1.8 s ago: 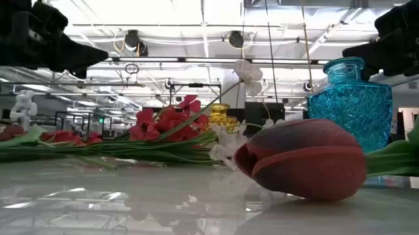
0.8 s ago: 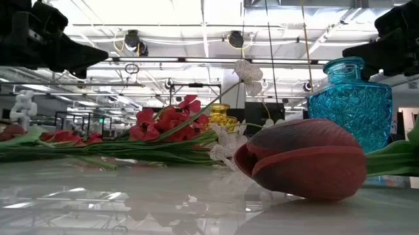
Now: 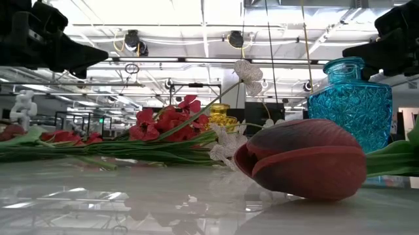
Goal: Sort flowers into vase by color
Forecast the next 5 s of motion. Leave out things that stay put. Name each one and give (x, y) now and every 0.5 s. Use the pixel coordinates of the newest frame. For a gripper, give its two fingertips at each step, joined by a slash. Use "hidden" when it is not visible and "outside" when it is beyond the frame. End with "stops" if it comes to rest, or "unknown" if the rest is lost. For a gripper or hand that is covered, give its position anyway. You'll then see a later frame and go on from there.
robot's left gripper: (107, 57)/(106, 56) (107, 57)/(106, 56) (107, 57)/(106, 56) (107, 57)/(106, 56) (107, 57)/(106, 56) (107, 57)/(106, 56) (107, 57)/(106, 56) (107, 57)/(106, 56) (107, 57)/(106, 56) (107, 56)/(106, 55) (107, 17)/(107, 15)
robot's right gripper: (343, 53)/(343, 53) (343, 53)/(343, 53) (343, 53)/(343, 53) (343, 53)/(343, 53) (343, 53)/(343, 53) (338, 46)/(338, 46) outside outside outside outside outside

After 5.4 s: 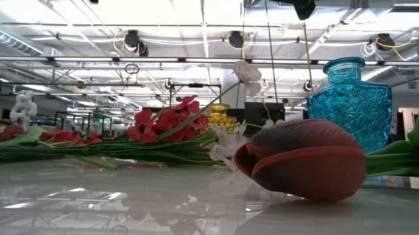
small red flower sprig: hidden hidden hidden hidden hidden hidden hidden (258, 66) (243, 24) (230, 10) (221, 11)
robot's left gripper: outside outside (157, 17)/(156, 16) (157, 17)/(156, 16) (156, 19)/(155, 18) (155, 20)/(155, 19) (155, 19)/(155, 18) (163, 10)/(163, 8) (196, 5)/outside (208, 8)/outside (210, 3)/outside
robot's right gripper: outside (258, 29)/(258, 29) (273, 94)/(273, 94) (290, 122)/(295, 122) (285, 139)/(295, 138) (287, 152)/(296, 150) (288, 140)/(289, 140) (258, 59)/(258, 59) outside outside outside

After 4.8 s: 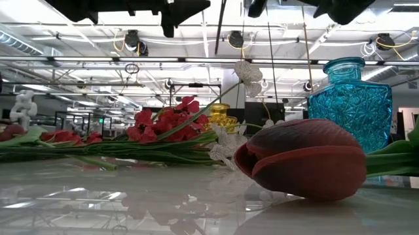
small red flower sprig: (223, 12) (220, 10) (219, 10) (220, 10) (217, 10) (204, 10) (205, 12) (207, 12) (214, 14) stops
robot's left gripper: (209, 2)/outside (216, 16)/outside (219, 22)/(221, 7) (220, 18)/(220, 17) (212, 22)/(212, 22) (192, 29)/(192, 28) (190, 33)/(190, 33) (191, 36)/(191, 34) (182, 41)/(183, 32) (183, 32)/(184, 22) (175, 9)/outside

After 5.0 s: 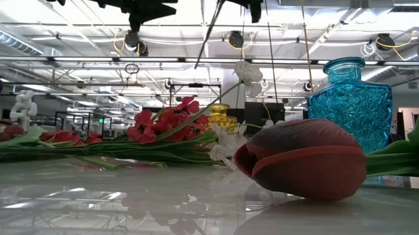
small red flower sprig: (215, 13) (187, 17) (178, 20) (175, 21) (175, 21) (172, 20) (169, 21) (162, 31) (157, 40) (160, 50) (167, 62)
robot's left gripper: (175, 9)/outside (166, 2)/outside (168, 7)/outside (176, 11)/outside (180, 5)/outside (180, 5)/(180, 4) (165, 0)/outside (155, 28)/(155, 28) (157, 36)/(157, 35) (160, 46)/(160, 45) (165, 56)/(166, 54)
robot's right gripper: outside (185, 6)/(185, 7) (172, 15)/(173, 16) (172, 14)/(172, 15) (172, 14)/(172, 15) (173, 16)/(173, 18) (188, 18)/(195, 28) (212, 7)/(217, 21) (222, 7)/(225, 24) stops

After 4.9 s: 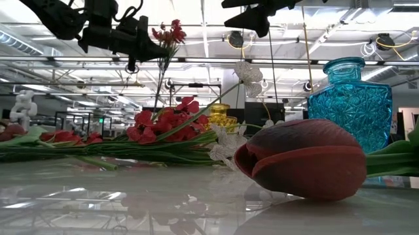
small red flower sprig: (166, 59) (169, 73) stops
red flower bunch: (160, 127) (160, 127) (160, 127) (160, 127) (160, 127) (160, 127) (162, 123) (163, 99) (125, 31) (138, 11) (163, 9)
robot's left gripper: (165, 53)/(166, 52) (160, 72)/(164, 67) (135, 68)/(138, 62) (126, 37)/(118, 23) (131, 79)/(119, 75) (144, 123)/(122, 127) (145, 149)/(130, 155) (138, 123)/(137, 124) outside outside outside
robot's right gripper: (223, 7)/(225, 24) (223, 8)/(226, 25) (224, 10)/(226, 27) (224, 10)/(226, 27) (227, 14)/(228, 30) (229, 18)/(230, 34) (229, 18)/(230, 34) (229, 18)/(230, 34) (216, 15)/(218, 31) outside/(194, 9) outside

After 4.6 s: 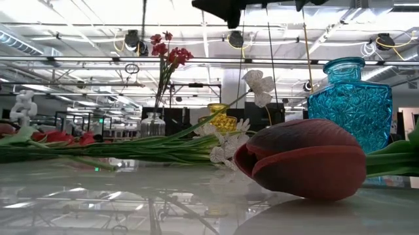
red flower bunch: (144, 10) (168, 9) (191, 8) (196, 9) (198, 13) (199, 14) (184, 12) (155, 13) (164, 17) (174, 21) (182, 27)
robot's left gripper: outside outside outside outside outside outside outside outside (161, 0)/outside (179, 26)/(179, 26) (179, 39)/(179, 39)
robot's right gripper: outside/(193, 3) outside outside outside (190, 4)/(190, 4) (190, 5)/(190, 5) (190, 1)/(191, 10) (190, 6)/(193, 18) (193, 18)/(196, 29) (202, 28)/(205, 38) (211, 28)/(212, 38)

